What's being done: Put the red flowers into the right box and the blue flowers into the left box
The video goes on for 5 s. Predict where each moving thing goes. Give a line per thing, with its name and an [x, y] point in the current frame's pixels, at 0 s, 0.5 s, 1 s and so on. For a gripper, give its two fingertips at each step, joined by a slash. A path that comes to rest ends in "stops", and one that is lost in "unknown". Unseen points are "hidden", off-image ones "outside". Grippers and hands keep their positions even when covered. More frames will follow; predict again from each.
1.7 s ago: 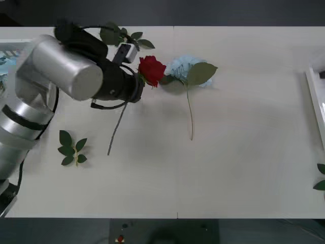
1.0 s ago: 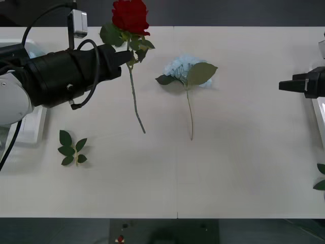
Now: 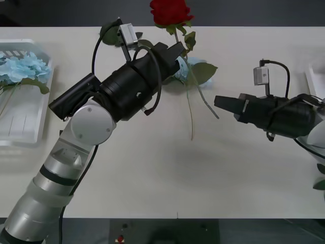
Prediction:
red rose: [180, 46] [182, 44] [185, 43] [187, 43] [237, 32] [311, 45] hidden hidden hidden hidden hidden
robot's left gripper: [181, 45]/[181, 45] [184, 43]/[184, 43] [184, 43]/[184, 43] [177, 51]/[166, 62] [132, 76]/[120, 87] [88, 101]/[68, 95] [98, 107]/[82, 96] [110, 99]/[95, 88] [123, 79]/[108, 72] [124, 82]/[110, 74] [124, 82]/[110, 74]
robot's right gripper: [214, 100]/[214, 99] [190, 92]/[192, 90] [191, 91]/[191, 91] [191, 90]/[191, 90] [243, 70]/[243, 70] [321, 80]/[322, 80] outside outside outside outside [285, 78]/[306, 79]

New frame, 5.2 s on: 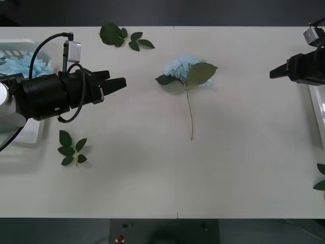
blue hydrangea: [188, 86] [188, 86] [188, 86] [188, 86] [188, 86] [186, 86] [182, 81] [184, 55] [186, 32] [188, 26] [184, 32]
robot's left gripper: [124, 81]/[110, 74] [124, 81]/[110, 74] [123, 84]/[109, 76] [123, 86]/[109, 78] [123, 86]/[109, 78] [121, 87]/[109, 79] [123, 86]/[109, 78] [130, 86]/[117, 78] [164, 85]/[150, 75] [173, 92]/[159, 84] [180, 86]/[165, 81]
robot's right gripper: [272, 75]/[296, 80] [231, 73]/[259, 73] [181, 81]/[209, 80] [173, 95]/[197, 92] [168, 100]/[192, 97] [177, 100]/[185, 99] [181, 94]/[182, 94] [190, 51]/[190, 51] [185, 45]/[185, 45] [187, 37]/[187, 37] [184, 47]/[184, 47]

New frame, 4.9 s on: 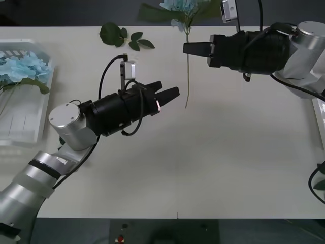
blue hydrangea: [184, 32] [185, 32] [185, 32] [185, 32] [173, 30] [161, 29] [126, 20] [83, 8] hidden hidden [2, 51]
robot's left gripper: [178, 89]/[163, 83] [183, 85]/[167, 79] [186, 83]/[172, 76] [213, 95]/[196, 86] [210, 98]/[203, 95] [199, 95]/[199, 95] [163, 72]/[163, 72] [56, 49]/[56, 49] outside outside outside
robot's right gripper: [183, 46]/[183, 46] [184, 46]/[184, 46] [184, 46]/[184, 46] [184, 45]/[184, 45] [183, 44]/[183, 44] [181, 44]/[181, 44] [179, 44]/[182, 43] [186, 45]/[190, 42] [214, 81]/[216, 73] [211, 72]/[215, 64] [211, 71]/[214, 63]

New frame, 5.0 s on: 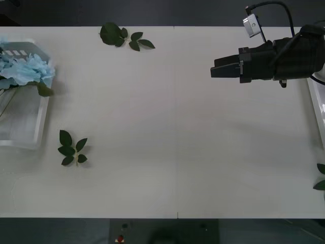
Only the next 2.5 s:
blue hydrangea: [2, 51] [6, 56] [8, 58] stops
robot's left gripper: outside [6, 120]/outside outside outside [74, 84]/[66, 79] [112, 100]/[102, 90]

